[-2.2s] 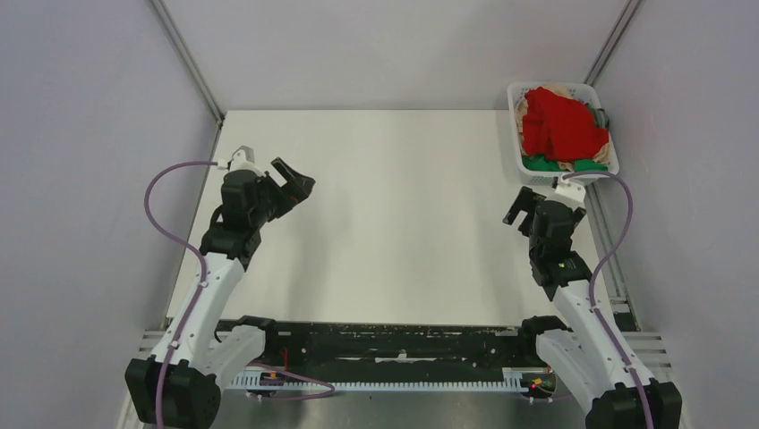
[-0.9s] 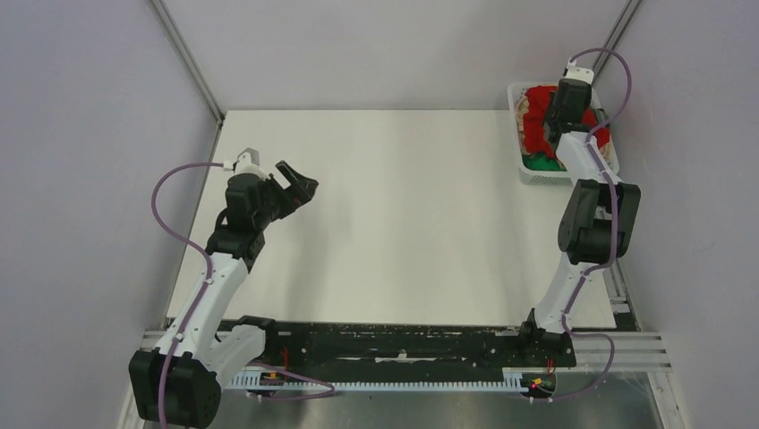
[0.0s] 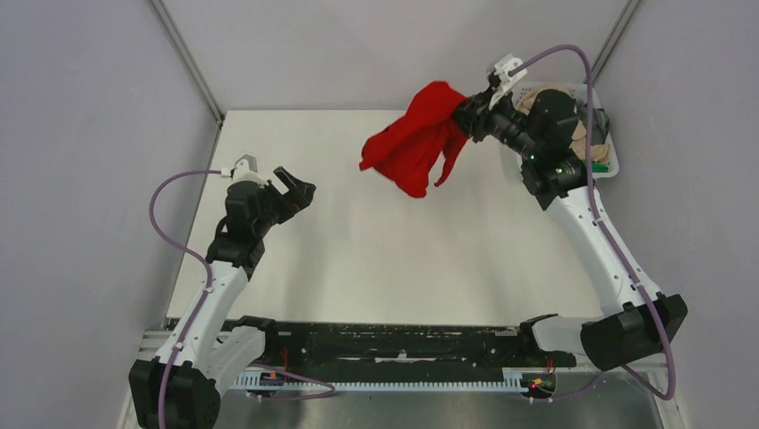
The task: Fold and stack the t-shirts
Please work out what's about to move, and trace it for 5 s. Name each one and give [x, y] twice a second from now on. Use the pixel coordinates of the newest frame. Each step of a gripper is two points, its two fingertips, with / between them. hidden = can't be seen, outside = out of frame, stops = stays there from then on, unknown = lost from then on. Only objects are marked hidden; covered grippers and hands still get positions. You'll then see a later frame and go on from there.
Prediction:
red t-shirt: [417, 139] [403, 224] [403, 224] [403, 224] [401, 221] [379, 204] [353, 215] [333, 233] [331, 234] [333, 221] [344, 177]
robot's left gripper: [288, 201]/[313, 186] [297, 222]/[321, 205] [338, 250]/[362, 240] [359, 233]/[359, 233] [356, 226]/[356, 226] [333, 173]/[333, 173] [290, 150]/[290, 150] [289, 194]/[289, 194] [277, 200]/[277, 200] [270, 198]/[270, 198] [214, 173]/[214, 173]
robot's right gripper: [448, 105]/[455, 99] [469, 200]/[503, 197] [469, 207]/[502, 205] [461, 211]/[491, 210] [452, 204]/[455, 204] [475, 158]/[475, 158] [471, 156]/[472, 156] [373, 263]/[390, 243] [369, 236]/[393, 222] [382, 220]/[382, 220] [466, 135]/[466, 135]

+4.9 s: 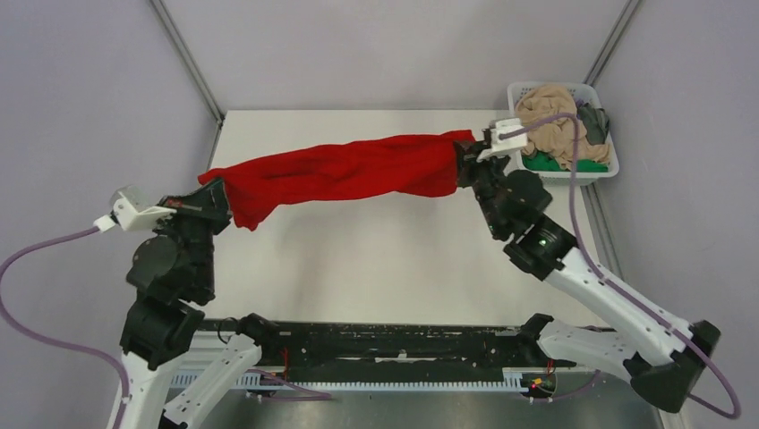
red t-shirt: [342, 173] [366, 203] [396, 211] [396, 211] [396, 211] [396, 211] [396, 211] [396, 212] [394, 216] stops
robot's left gripper: [219, 176]/[219, 176] [223, 167]/[223, 167] [286, 182]/[312, 164] [282, 202]/[309, 183] [282, 256]/[308, 236] [294, 256]/[310, 244] [298, 246]/[308, 238] [308, 242]/[308, 242] [307, 252]/[307, 252] stops
robot's right gripper: [456, 139]/[457, 139] [501, 140]/[501, 140] [472, 170]/[497, 168] [481, 175]/[516, 181] [482, 191]/[515, 199] [480, 196]/[514, 202] [481, 198]/[515, 204] [487, 213]/[522, 221] [482, 234]/[509, 241] [482, 239]/[502, 244] [486, 238]/[486, 238]

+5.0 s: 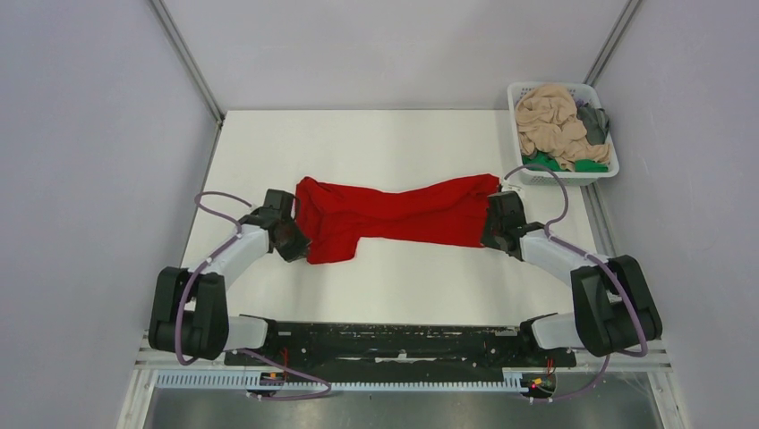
red t-shirt: [393, 217] [391, 208] [396, 195] [388, 171] [373, 206] [388, 236] [391, 248] [393, 249] [394, 249] [392, 234] [386, 214]
robot's left gripper: [308, 253]/[308, 253] [310, 201]/[310, 201] [279, 150]/[279, 150] [213, 104]/[213, 104] [108, 121]/[108, 121] [233, 93]/[234, 92] [295, 158]/[323, 148] [311, 177]/[338, 165] [318, 199]/[343, 186] [319, 174]/[344, 161] [321, 156]/[345, 143]
robot's right gripper: [486, 238]/[486, 238] [496, 175]/[497, 175] [534, 134]/[535, 134] [592, 100]/[593, 101] [635, 120]/[635, 120] [537, 120]/[538, 120] [475, 161]/[508, 165] [462, 187]/[493, 188] [456, 202]/[485, 204] [456, 185]/[485, 188] [459, 164]/[488, 168]

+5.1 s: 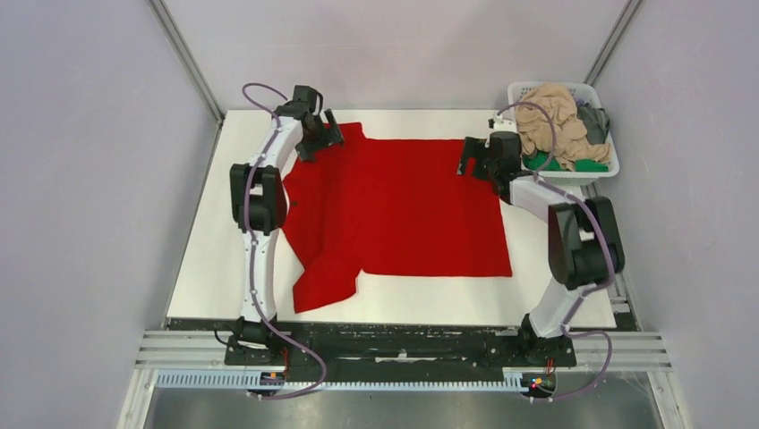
robot's left gripper: [317, 160]/[343, 147] [305, 231]/[331, 215] [301, 244]/[326, 226] [287, 236]/[311, 217] [291, 243]/[320, 226] [293, 302]/[323, 292] [307, 306]/[325, 297] [326, 294]/[326, 294] [319, 305]/[319, 305] [313, 311]/[313, 311] [312, 311]/[312, 311]
robot's right gripper: [459, 164]/[489, 168] [431, 225]/[460, 220] [449, 240]/[480, 238] [462, 229]/[491, 232] [475, 224]/[507, 229] [486, 223]/[519, 230] [487, 226]/[520, 234] [487, 228]/[521, 235] [506, 241]/[535, 254] [508, 258]/[526, 265] [506, 270]/[517, 273]

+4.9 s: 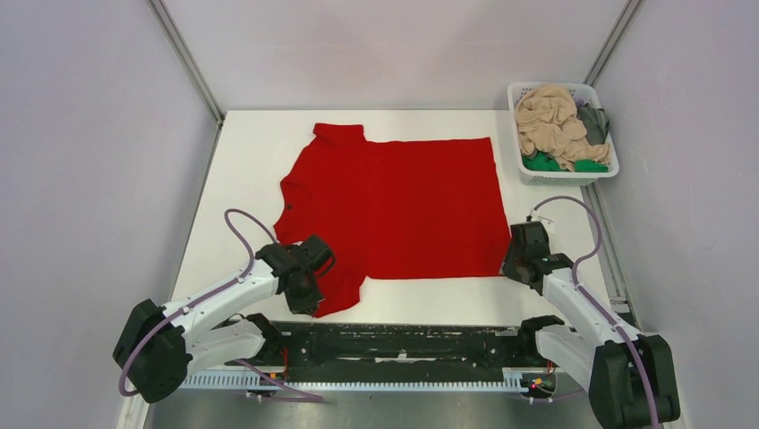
red t-shirt: [385, 213] [386, 212] [386, 212] [387, 209] [388, 201] [389, 192] [389, 190] [389, 190] [389, 194] [385, 220] [382, 238]
robot's left gripper: [312, 311]/[312, 311] [311, 314]/[311, 314] [331, 288]/[331, 288] [332, 229]/[332, 229] [317, 201]/[317, 201] [318, 179]/[318, 179] [300, 150]/[329, 138] [311, 203]/[338, 189] [312, 220]/[338, 207] [304, 260]/[330, 242] [294, 275]/[321, 257]
robot's right gripper: [505, 269]/[518, 274] [506, 276]/[507, 276] [498, 267]/[499, 267] [493, 227]/[493, 227] [497, 210]/[498, 210] [498, 199]/[498, 199] [488, 185]/[520, 197] [452, 195]/[483, 199] [450, 221]/[480, 224] [455, 256]/[485, 257] [453, 270]/[483, 271]

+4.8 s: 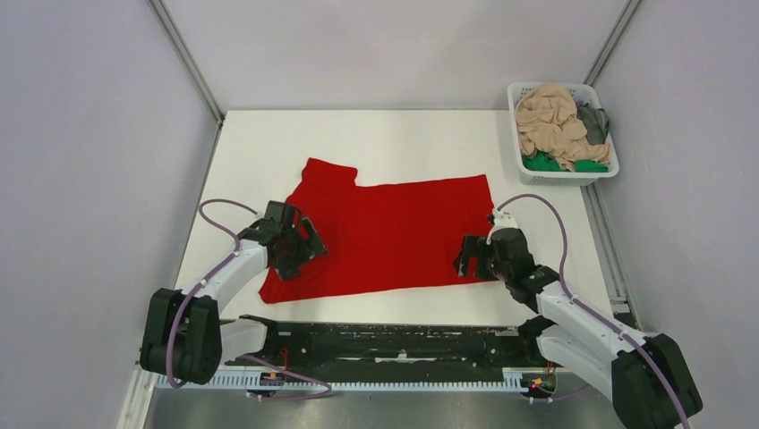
robot's left gripper: [299, 272]/[326, 253] [292, 273]/[319, 255] [291, 254]/[318, 236] [298, 181]/[326, 165] [318, 157]/[338, 152] [320, 168]/[333, 166] [328, 168]/[328, 168] [334, 158]/[334, 158] [331, 170]/[331, 170] [329, 167]/[329, 167] [323, 177]/[323, 177]
robot's right gripper: [453, 264]/[483, 265] [453, 278]/[482, 278] [456, 292]/[487, 292] [452, 231]/[485, 232] [469, 219]/[502, 224] [472, 220]/[504, 225] [481, 216]/[513, 222] [483, 190]/[510, 196] [486, 194]/[504, 198] [493, 196]/[498, 198] [493, 194]/[493, 194]

